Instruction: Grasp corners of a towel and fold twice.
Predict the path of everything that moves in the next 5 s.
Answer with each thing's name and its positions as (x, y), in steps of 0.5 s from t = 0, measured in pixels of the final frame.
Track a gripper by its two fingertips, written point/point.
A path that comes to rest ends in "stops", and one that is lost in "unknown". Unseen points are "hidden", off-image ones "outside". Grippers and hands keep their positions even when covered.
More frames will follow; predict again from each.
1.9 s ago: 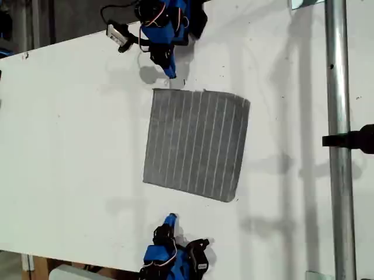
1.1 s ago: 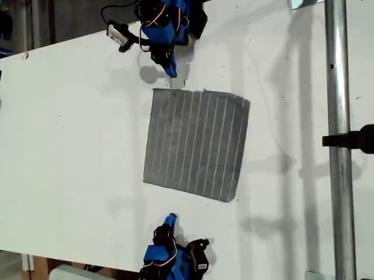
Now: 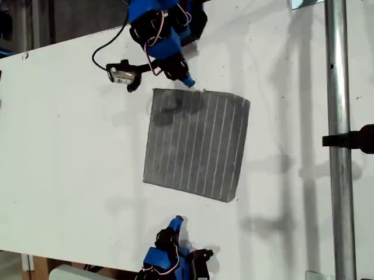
robot's left gripper: (180, 215)/(180, 215) (204, 219)/(204, 219) (220, 220)/(213, 223) (216, 219)/(199, 223) (216, 210)/(201, 218) (221, 202)/(206, 212) (223, 201)/(211, 211) (222, 201)/(222, 201) (224, 202)/(220, 205) (221, 200)/(206, 208) (219, 188)/(208, 196)
robot's right gripper: (188, 82)/(188, 82) (214, 95)/(214, 95) (225, 91)/(235, 99) (222, 85)/(240, 99) (219, 90)/(236, 107) (219, 92)/(235, 111) (223, 94)/(234, 106) (224, 94)/(224, 94) (225, 95)/(226, 95) stops

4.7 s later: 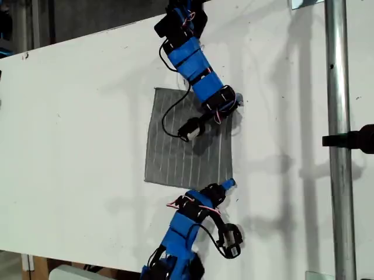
gray striped towel: (192, 140) (199, 143) (207, 146) (200, 147) (188, 148) (178, 150) (178, 148) (180, 145) stops
robot's left gripper: (219, 193)/(205, 201) (221, 185)/(217, 188) (226, 191)/(225, 191) (214, 200)/(213, 200) (169, 190)/(168, 191) (170, 194)/(170, 195) (178, 193)/(177, 195) (187, 203)/(181, 213) (189, 218)/(186, 223) (204, 221)/(202, 224) (204, 221)/(202, 224)
robot's right gripper: (226, 96)/(226, 96) (226, 96)/(227, 96) (235, 98)/(235, 99) (220, 93)/(220, 93) (171, 98)/(171, 98) (174, 96)/(175, 96) (179, 96)/(179, 96) (176, 86)/(184, 102) (178, 60)/(180, 83) (182, 72)/(176, 92) (180, 96)/(175, 114)

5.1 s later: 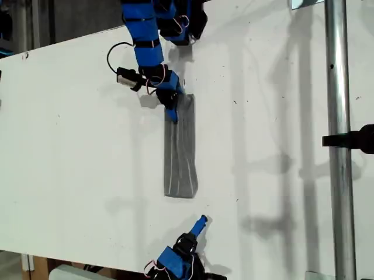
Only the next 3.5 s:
gray striped towel: (180, 145) (187, 126) (195, 107) (198, 127) (199, 146) stops
robot's right gripper: (181, 100)/(177, 116) (182, 96)/(182, 96) (184, 61)/(184, 62) (185, 123)/(185, 123) (174, 143)/(175, 152) (173, 92)/(173, 93) (186, 70)/(186, 73) (181, 71)/(180, 73)

